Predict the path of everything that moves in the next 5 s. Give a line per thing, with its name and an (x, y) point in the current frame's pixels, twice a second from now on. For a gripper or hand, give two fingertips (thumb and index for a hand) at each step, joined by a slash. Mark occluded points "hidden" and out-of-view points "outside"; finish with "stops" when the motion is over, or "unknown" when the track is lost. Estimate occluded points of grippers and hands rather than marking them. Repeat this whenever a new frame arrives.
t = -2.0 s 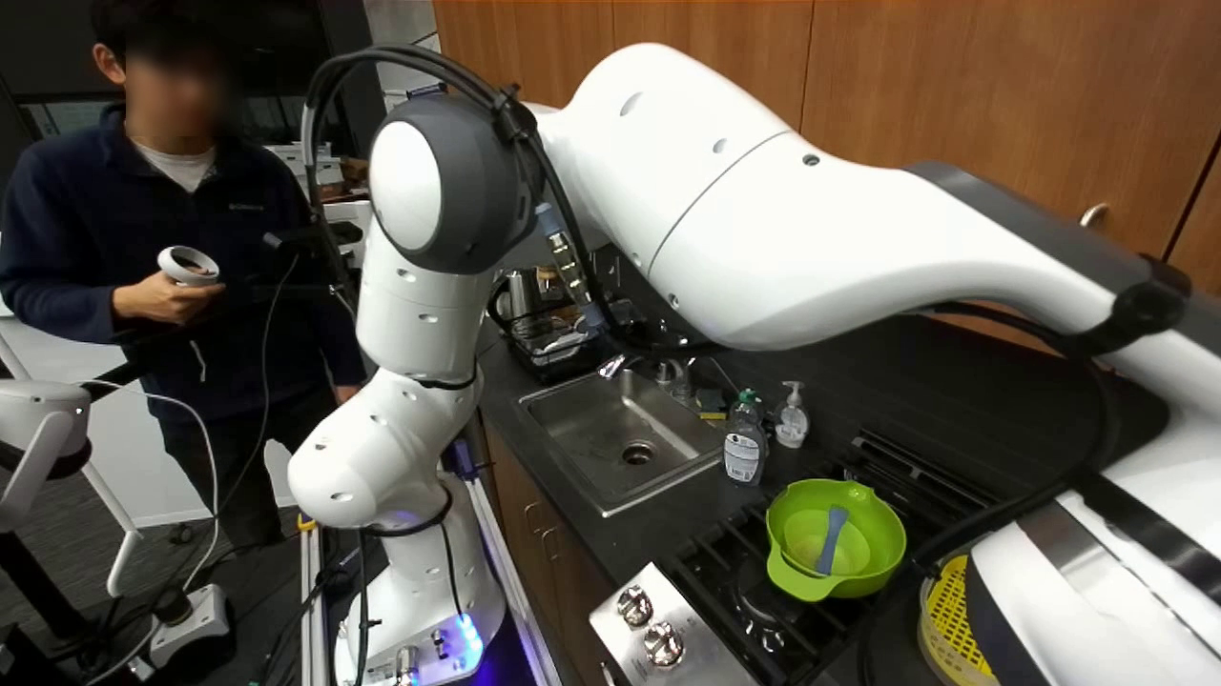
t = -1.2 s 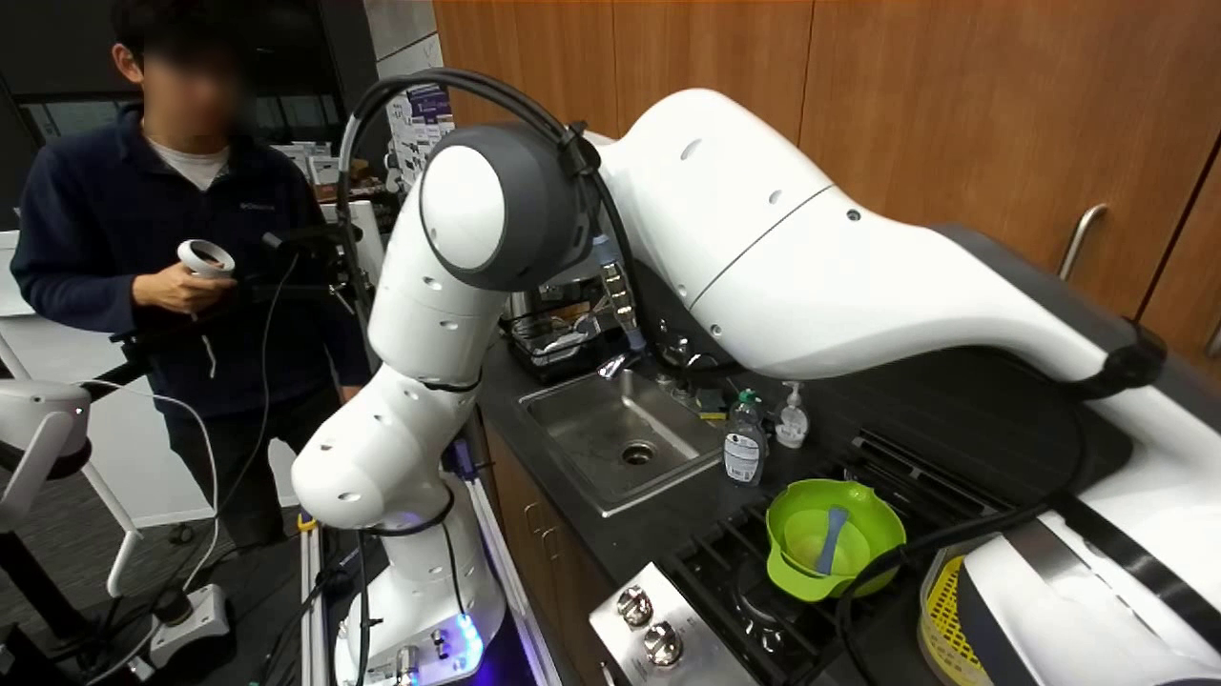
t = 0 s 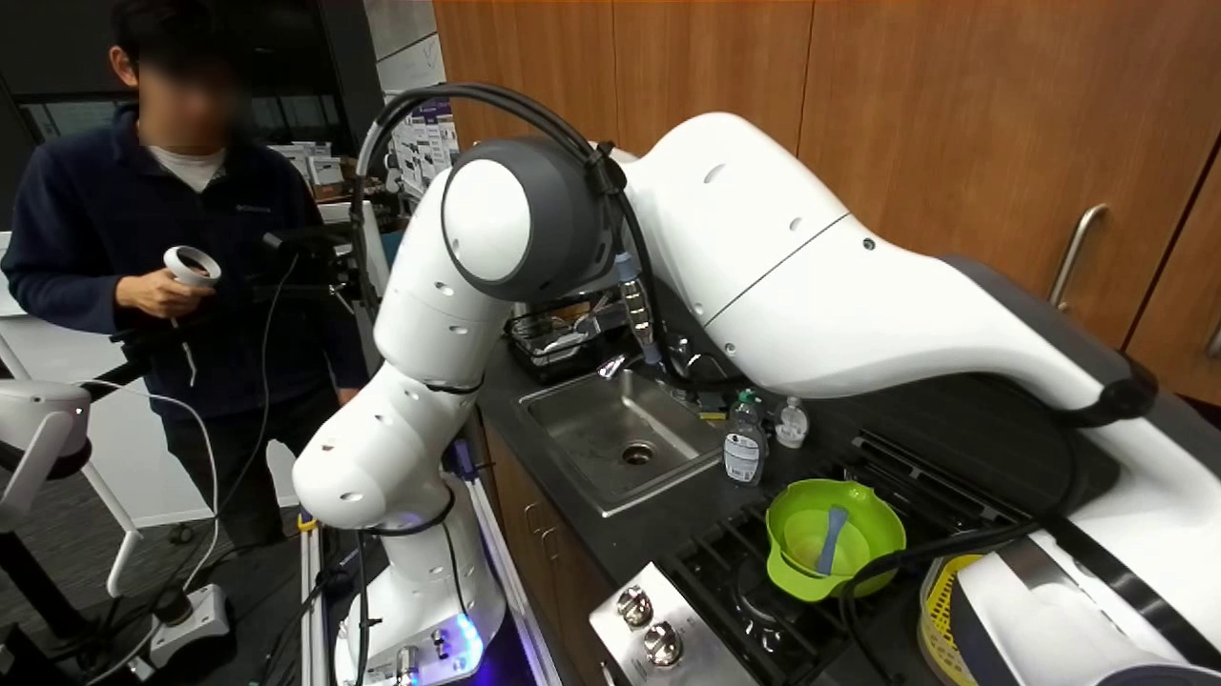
white VR controller: (189, 276) (189, 269) (198, 231) (206, 210) (216, 260) (214, 276) (208, 276) (198, 280) (198, 281) (195, 277) (193, 269)
human hand on the left: (185, 272)/(212, 292) (185, 267)/(214, 284) (197, 231)/(228, 245) (206, 210)/(239, 223) (215, 258)/(245, 277) (211, 275)/(237, 295) (204, 274)/(229, 293) (195, 276)/(217, 297) (194, 278)/(217, 299) (191, 273)/(214, 294) (190, 265)/(215, 284)

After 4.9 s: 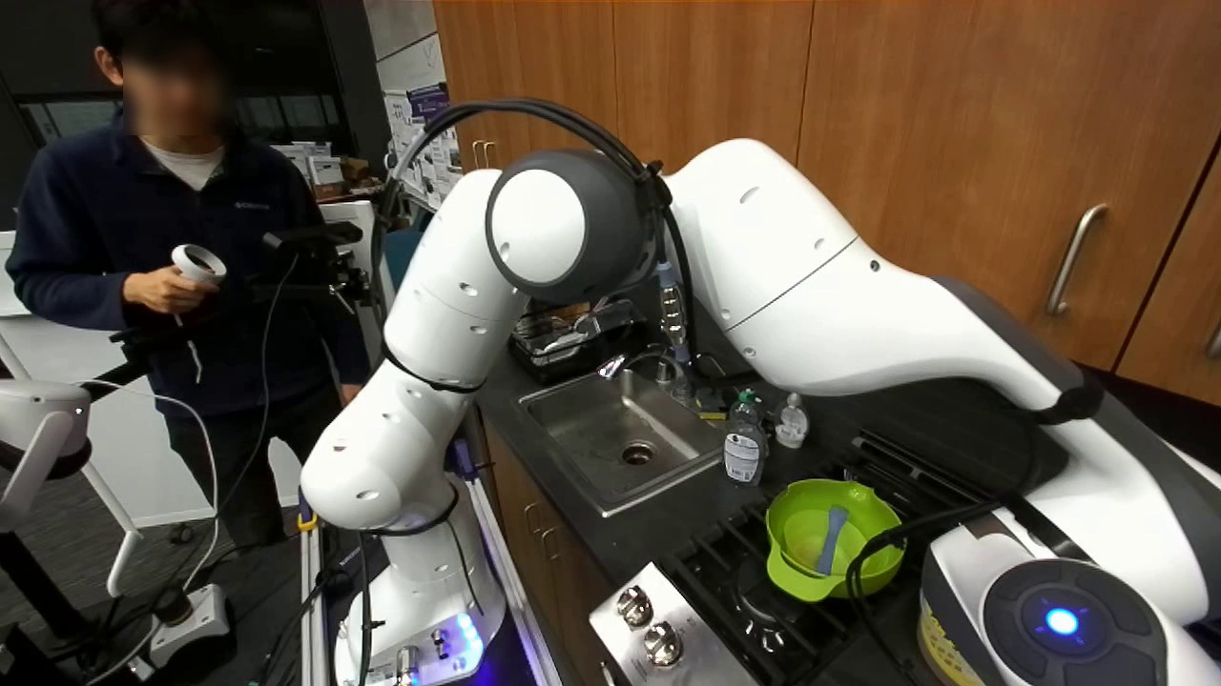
black cloth: hidden hidden hidden hidden hidden (1062, 666) (995, 645) (964, 642) (939, 658) (916, 673) (916, 673)
white VR controller: (195, 272) (187, 240) (191, 209) (205, 190) (217, 179) hidden hidden hidden hidden hidden (233, 255)
human hand on the left: (191, 269)/(216, 288) (186, 239)/(216, 254) (192, 207)/(226, 221) (207, 188)/(239, 202) (222, 177)/(249, 191) (227, 175)/(252, 192) outside outside outside (215, 221)/(236, 238) (227, 248)/(253, 265)
gripper: outside outside outside outside outside (1049, 613)/(1052, 613) (995, 564)/(998, 563) (955, 541)/(957, 540) (941, 547)/(943, 546) (914, 576)/(945, 557) (900, 623)/(981, 590)

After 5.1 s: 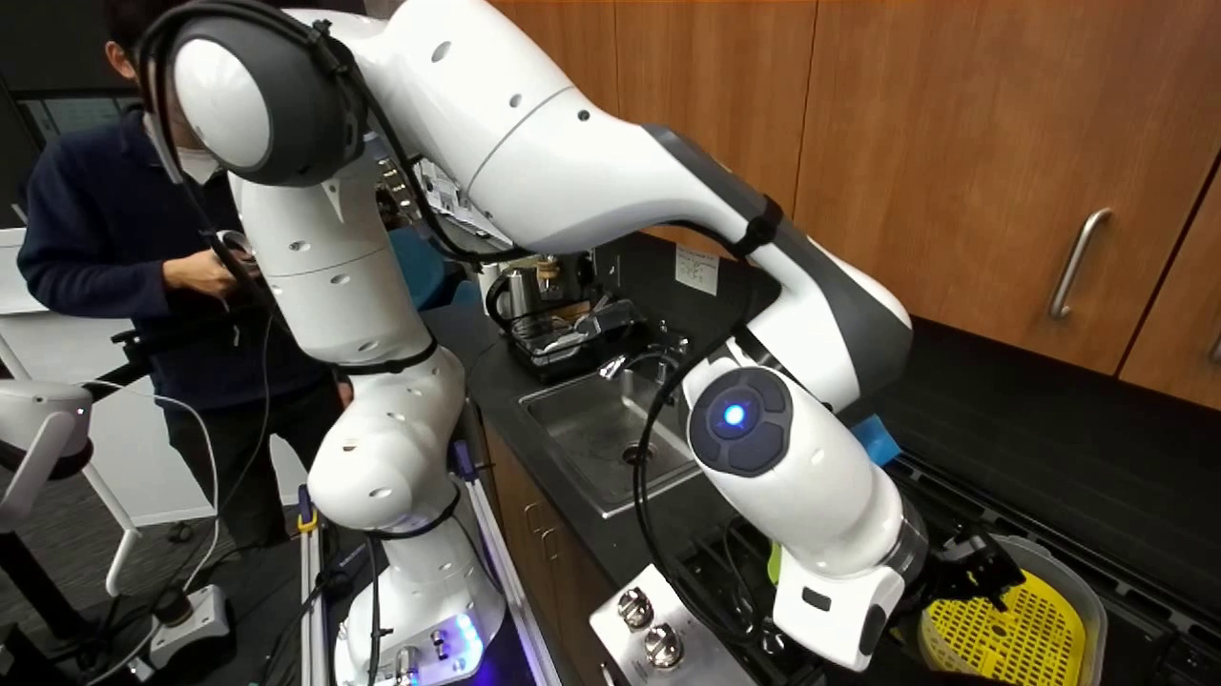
black cloth: (916, 673) (916, 673) (916, 673) (916, 673) (916, 673) hidden hidden hidden hidden (985, 674) (968, 660)
white VR controller: (233, 255) (239, 268) (245, 281) (237, 294) (215, 304) (218, 292) (234, 267) (248, 247) (262, 232) (273, 227) (281, 221)
human hand on the left: (229, 252)/(256, 269) (234, 263)/(259, 280) (240, 275)/(262, 291) (231, 289)/(255, 310) (211, 300)/(238, 328) (214, 288)/(241, 314) (230, 263)/(258, 284) (245, 243)/(270, 264) (258, 230)/(278, 253) (270, 225)/(287, 248) (278, 219)/(296, 240)
gripper: (900, 632)/(990, 599) outside outside outside outside outside outside outside outside (1029, 643)/(1032, 642) (994, 626)/(996, 625)

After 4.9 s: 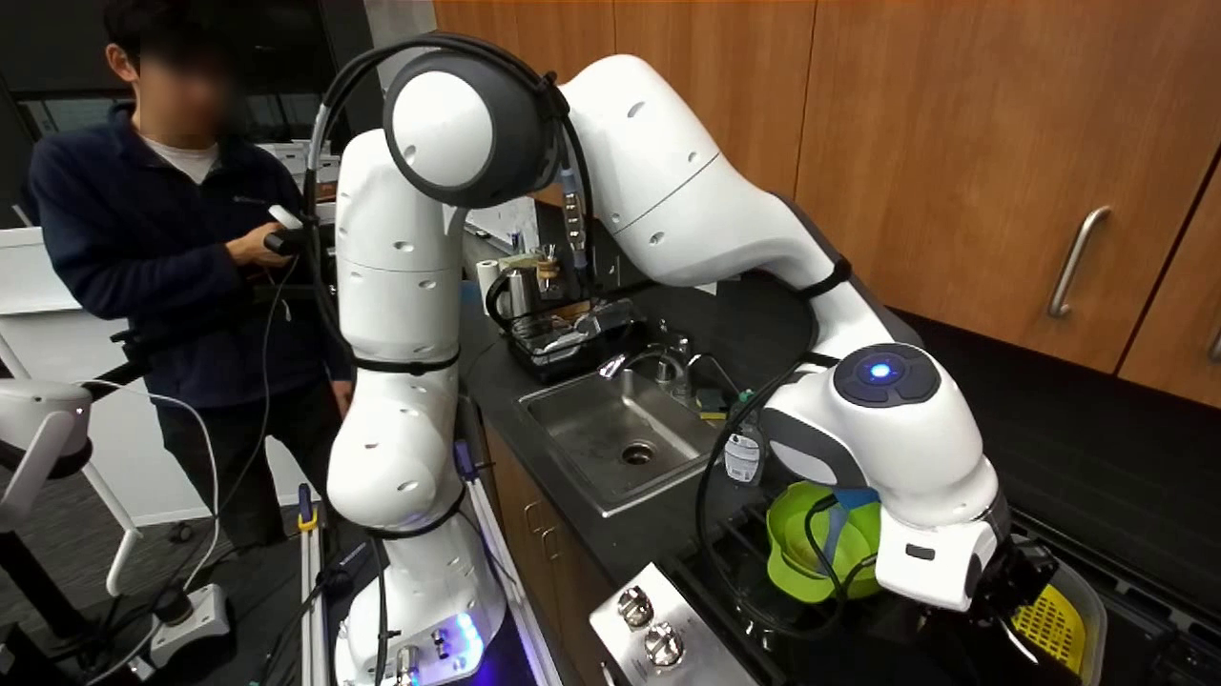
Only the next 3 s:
black cloth: (973, 663) (955, 651) (944, 642) (921, 621) (908, 624) (875, 641) (868, 644)
white VR controller: (280, 225) (284, 211) (288, 189) hidden hidden hidden (244, 253)
human hand on the left: (277, 223)/(294, 246) (280, 209)/(301, 224) (284, 191)/(303, 208) outside outside outside (238, 253)/(263, 271)
gripper: (1001, 629)/(1004, 628) (980, 617)/(983, 616) (975, 575)/(977, 574) (941, 516)/(943, 514) (917, 511)/(926, 502) (896, 527)/(935, 490) (893, 557)/(960, 507)

